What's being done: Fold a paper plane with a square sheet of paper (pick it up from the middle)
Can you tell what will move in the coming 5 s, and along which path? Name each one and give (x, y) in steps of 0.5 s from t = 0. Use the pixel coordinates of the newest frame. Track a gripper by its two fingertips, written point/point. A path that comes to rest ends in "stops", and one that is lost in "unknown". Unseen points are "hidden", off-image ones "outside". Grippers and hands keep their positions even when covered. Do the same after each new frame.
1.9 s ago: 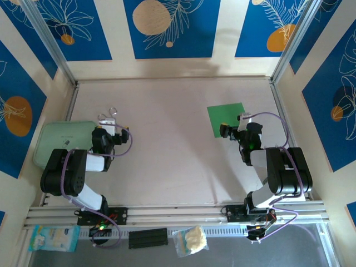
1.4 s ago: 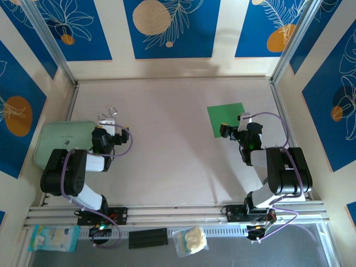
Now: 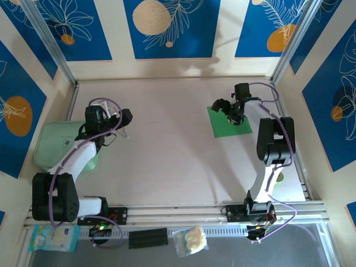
green paper sheet: (229, 120) (228, 121) (197, 137) (187, 144) (187, 144) (183, 145) (176, 147) stops
robot's left gripper: (114, 120)/(129, 113) (117, 121)/(131, 114) (118, 123)/(133, 115) (129, 124)/(144, 117) (150, 133)/(164, 127) (153, 139)/(168, 132) (154, 139)/(171, 134) (167, 141)/(185, 144) (169, 142)/(184, 145) stops
robot's right gripper: (215, 111)/(229, 120) (216, 112)/(231, 121) (186, 128)/(202, 136) (182, 122)/(197, 129) (190, 131)/(203, 135) (186, 141)/(199, 147) (186, 129)/(199, 138) (205, 127)/(221, 137) stops

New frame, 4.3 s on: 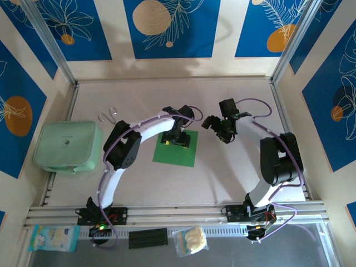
green paper sheet: (176, 147) (176, 147) (176, 147) (176, 145) (178, 137) (177, 136) (175, 144) (175, 143) (174, 143) (170, 143) (169, 144)
robot's left gripper: (169, 144)/(184, 147) (169, 145)/(183, 148) (169, 145)/(183, 148) (171, 145)/(182, 147) (173, 140)/(179, 139) (172, 135)/(177, 133) (167, 143)/(172, 141) (165, 144)/(172, 141) (160, 148)/(173, 143) (160, 148)/(169, 147) (160, 149)/(168, 148)
robot's right gripper: (206, 128)/(220, 137) (206, 128)/(220, 138) (207, 128)/(221, 138) (207, 128)/(221, 138) (206, 125)/(218, 135) (197, 122)/(203, 127) (183, 135)/(185, 136) (181, 142)/(182, 142) (181, 142)/(181, 143) (183, 135)/(185, 137) (187, 134)/(189, 136)

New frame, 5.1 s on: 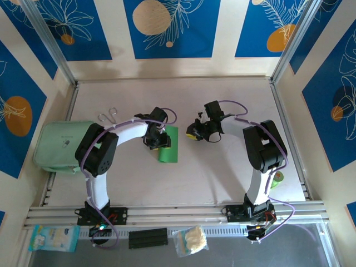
robot's left gripper: (160, 149)/(168, 148) (160, 149)/(169, 148) (160, 150)/(169, 148) (160, 150)/(169, 149) (159, 150)/(168, 149) (159, 150)/(168, 149) (160, 149)/(169, 148) (158, 139)/(167, 136) (170, 139)/(173, 138) (167, 145)/(170, 144) (161, 146)/(163, 145)
robot's right gripper: (187, 134)/(189, 136) (187, 135)/(189, 136) (183, 137)/(185, 139) (175, 141)/(176, 142) (175, 142)/(176, 143) (175, 143)/(176, 144) stops

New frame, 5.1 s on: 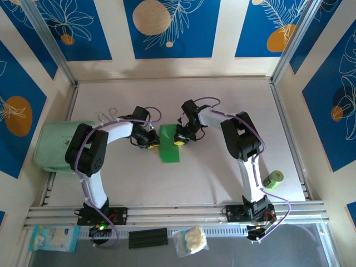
robot's left gripper: (156, 146)/(159, 145) (165, 141)/(167, 140) (158, 140)/(160, 139) (162, 134)/(163, 133) (163, 135)/(164, 134) (155, 129)/(156, 128) (165, 131)/(166, 130) (162, 129)/(163, 129) (153, 124)/(154, 124) (163, 142)/(164, 142) (162, 150)/(163, 150)

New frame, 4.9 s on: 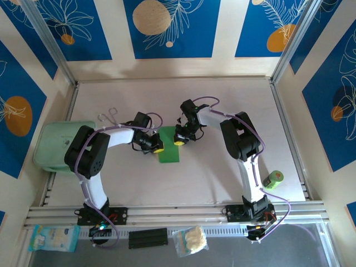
robot's left gripper: (163, 150)/(163, 150) (160, 152)/(161, 151) (164, 156)/(165, 156) (158, 165)/(158, 165) (164, 151)/(164, 151) (162, 160)/(162, 160) (157, 158)/(160, 157) (160, 140)/(163, 139) (156, 136)/(160, 133) (165, 135)/(166, 134) (166, 134)/(167, 133)
robot's right gripper: (178, 145)/(178, 145) (178, 145)/(178, 145) (178, 145)/(178, 145) (178, 145)/(178, 145) (178, 145)/(178, 145) (178, 145)/(178, 145) (178, 145)/(178, 145) (178, 134)/(181, 135) (169, 147)/(171, 148) (181, 148)/(182, 148) (182, 145)/(183, 145)

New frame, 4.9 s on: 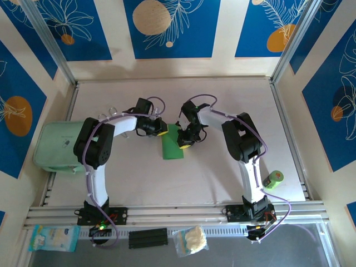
robot's left gripper: (166, 132)/(168, 132) (165, 135)/(167, 134) (166, 134)/(168, 133) (166, 134)/(169, 132) (168, 134)/(169, 133) (167, 136)/(168, 135) (167, 136)/(167, 135) (166, 135)/(167, 135) (162, 133)/(164, 131) (160, 127)/(162, 125) (149, 115)/(156, 111)
robot's right gripper: (181, 148)/(183, 147) (180, 139)/(182, 139) (169, 143)/(171, 144) (171, 149)/(172, 149) (171, 150)/(172, 150) (169, 147)/(169, 147) (169, 148)/(169, 148) (172, 155)/(173, 155) (174, 156)/(174, 156) (175, 155)/(176, 155) (169, 139)/(172, 139)

